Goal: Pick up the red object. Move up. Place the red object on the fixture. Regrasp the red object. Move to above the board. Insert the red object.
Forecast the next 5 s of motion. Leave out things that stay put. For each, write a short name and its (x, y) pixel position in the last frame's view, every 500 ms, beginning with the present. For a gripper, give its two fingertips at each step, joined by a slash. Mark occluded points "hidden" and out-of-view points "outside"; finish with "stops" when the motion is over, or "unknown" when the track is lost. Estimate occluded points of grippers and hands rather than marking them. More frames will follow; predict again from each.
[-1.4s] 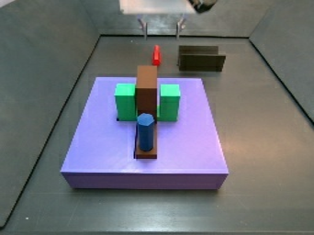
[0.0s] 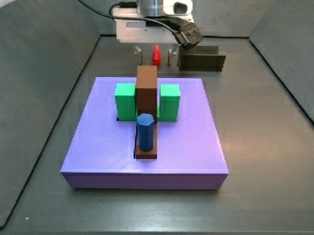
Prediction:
red hexagonal peg: (156, 55) (156, 55) (155, 55) (154, 54) (154, 53) (153, 52) (157, 45) (160, 39) (167, 33) (183, 31) (196, 31)
gripper: (169, 63)/(142, 63) (168, 62)/(141, 62) (161, 63)/(149, 63) (160, 62)/(148, 62) (160, 62)/(148, 62) (159, 59)/(147, 59) (159, 45)/(146, 45) (158, 46)/(145, 46) (172, 39)/(159, 40) (189, 34)/(175, 35) (203, 33)/(188, 35)

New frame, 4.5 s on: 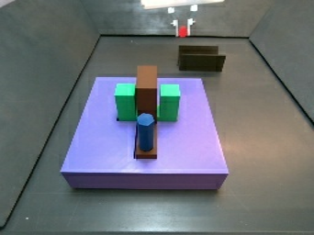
red hexagonal peg: (183, 31) (196, 31) (203, 36) (202, 44) (199, 48) stops
gripper: (189, 34)/(175, 35) (203, 33)/(188, 35) (217, 32)/(202, 34) (209, 41)/(195, 44) (207, 47)/(193, 50) (216, 46)/(184, 52) (218, 47)/(186, 53) (222, 32)/(189, 38) (226, 20)/(191, 25) (225, 18)/(190, 19) (235, 16)/(199, 17)

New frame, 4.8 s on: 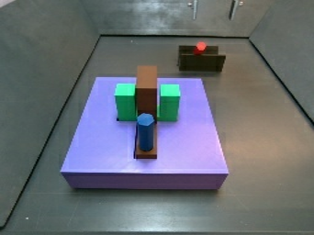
gripper: (230, 17)/(195, 18) (239, 15)/(204, 15) (238, 15)/(204, 17) (224, 28)/(192, 31) (220, 41)/(188, 45) (219, 42)/(188, 48) (216, 45)/(186, 51) stops

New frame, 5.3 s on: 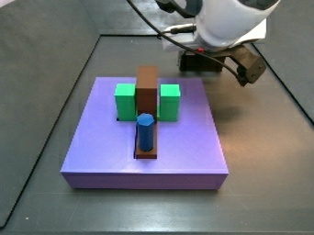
gripper: (215, 47)/(184, 51) (213, 50)/(183, 51) (213, 51)/(183, 51) (213, 51)/(183, 51) (206, 51)/(193, 51) (205, 50)/(192, 50) (206, 50)/(193, 50) (212, 17)/(197, 17) outside outside outside

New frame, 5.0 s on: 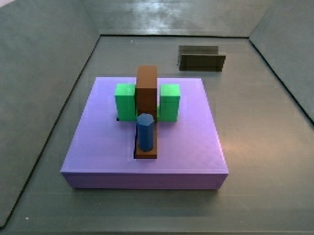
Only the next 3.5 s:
red hexagonal peg: hidden hidden hidden (143, 22) (147, 43) (149, 55) (146, 60) (144, 67)
gripper: outside outside outside (153, 4)/(127, 4) (157, 40)/(135, 40) (160, 59)/(140, 59) (154, 63)/(134, 63) (154, 72)/(135, 72)

